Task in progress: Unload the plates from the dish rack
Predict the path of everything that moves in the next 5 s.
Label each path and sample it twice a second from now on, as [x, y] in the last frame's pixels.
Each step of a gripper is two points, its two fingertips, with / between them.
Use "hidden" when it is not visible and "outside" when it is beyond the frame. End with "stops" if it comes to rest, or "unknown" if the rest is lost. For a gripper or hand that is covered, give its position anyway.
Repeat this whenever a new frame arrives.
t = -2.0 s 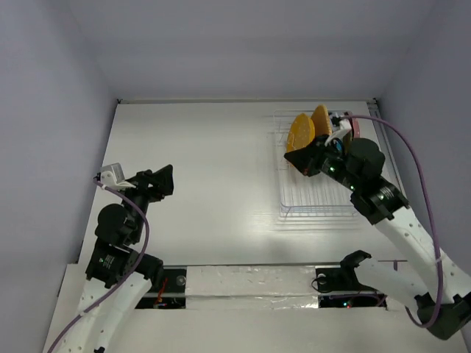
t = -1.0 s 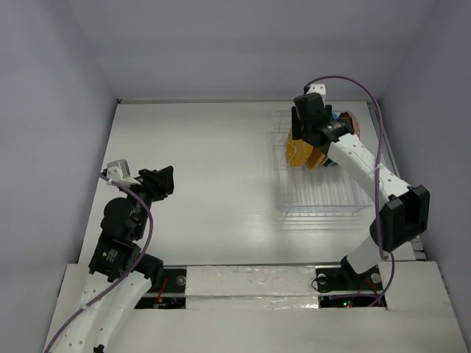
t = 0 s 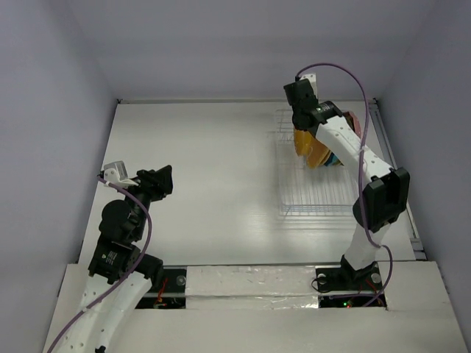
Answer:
yellow dotted plate: [302, 129] [259, 117] [184, 160] [173, 162] [176, 166] stops
square woven plate: [318, 136] [318, 136] [318, 136] [318, 136] [318, 136] [318, 136] [318, 136] [317, 135] [318, 127] [289, 104] [233, 192]
right gripper: [298, 129]/[305, 129] [272, 117]/[274, 128] [197, 153]/[195, 158] [177, 154]/[193, 159] [184, 163]/[199, 166] [234, 154]/[237, 162] [313, 141]/[323, 151] [317, 143]/[322, 149] [320, 136]/[324, 144] [306, 120]/[310, 133] [255, 181]/[252, 190]

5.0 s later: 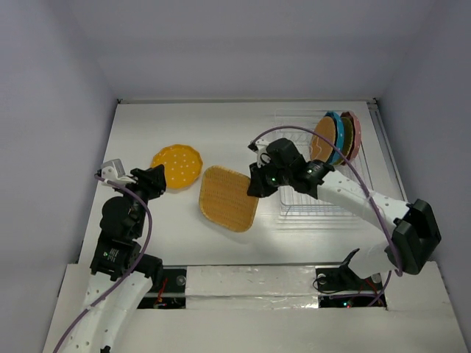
round orange woven plate: [324, 140] [324, 140] [324, 140] [324, 140] [324, 140] [324, 140] [324, 140] [327, 135] [309, 130] [245, 162] [230, 192]
right gripper: [251, 185]/[248, 194] [244, 185]/[245, 195] [246, 181]/[253, 203] [276, 154]/[278, 170] [308, 149]/[316, 158] [317, 152]/[324, 157] [315, 154]/[322, 159] [321, 151]/[326, 157] [317, 148]/[315, 156] [262, 172]/[264, 178] [247, 195]/[244, 202]

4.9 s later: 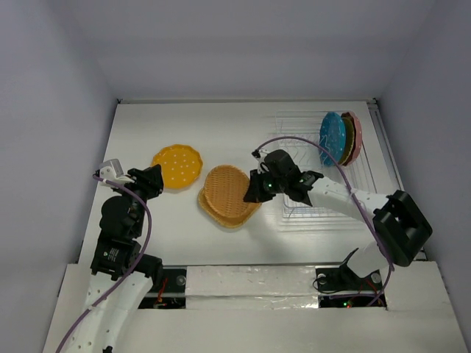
blue dotted plate: [332, 139] [332, 139] [332, 139] [332, 139] [332, 139] [334, 137] [328, 123] [256, 144] [173, 170] [173, 168] [175, 164]
right gripper: [247, 194]/[244, 201] [251, 187]/[251, 196] [262, 168]/[265, 180] [292, 146]/[296, 157] [317, 139]/[325, 144] [322, 135]/[330, 140] [327, 128]/[332, 135] [264, 146]/[265, 153] [189, 168]/[187, 173] [189, 168]/[188, 173] [190, 166]/[191, 170]

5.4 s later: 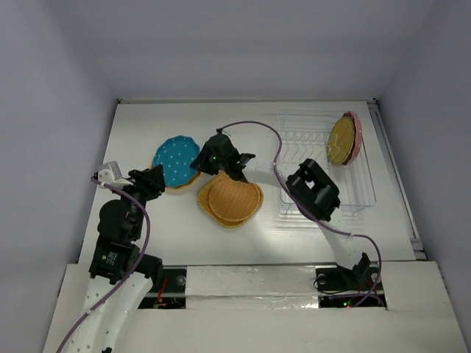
green-rimmed bamboo plate: [341, 140] [341, 140] [341, 140] [341, 140] [344, 138] [346, 135] [331, 138] [265, 164] [228, 184] [234, 193] [236, 198]
right gripper: [191, 164]/[194, 168] [191, 168]/[204, 171] [261, 153]/[269, 157] [325, 153]/[332, 160] [335, 152]/[341, 159] [337, 151]/[343, 156] [325, 154]/[330, 159] [273, 177]/[273, 183] [242, 195]/[240, 200] [243, 204]/[248, 208] [258, 193]/[266, 202]

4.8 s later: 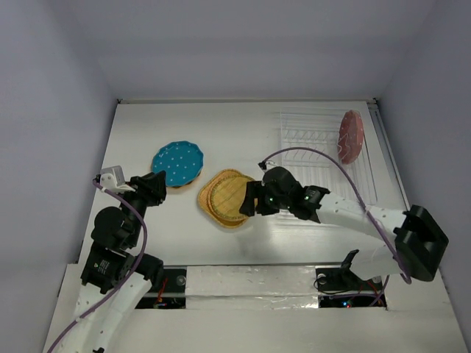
pink dotted plate: [351, 137] [351, 137] [351, 137] [351, 136] [352, 134] [332, 118] [243, 135] [188, 153] [176, 159] stops
white wire dish rack: [327, 161] [327, 161] [327, 161] [326, 161] [325, 161] [317, 162] stops
right gripper: [241, 211]/[256, 213] [303, 164]/[309, 177] [334, 141]/[343, 151] [339, 137]/[349, 143] [340, 137]/[348, 139] [333, 127]/[335, 134] [257, 139]/[255, 147] [205, 154]/[202, 159] [198, 160]/[198, 166] [210, 163]/[217, 171] [277, 151]/[288, 174]

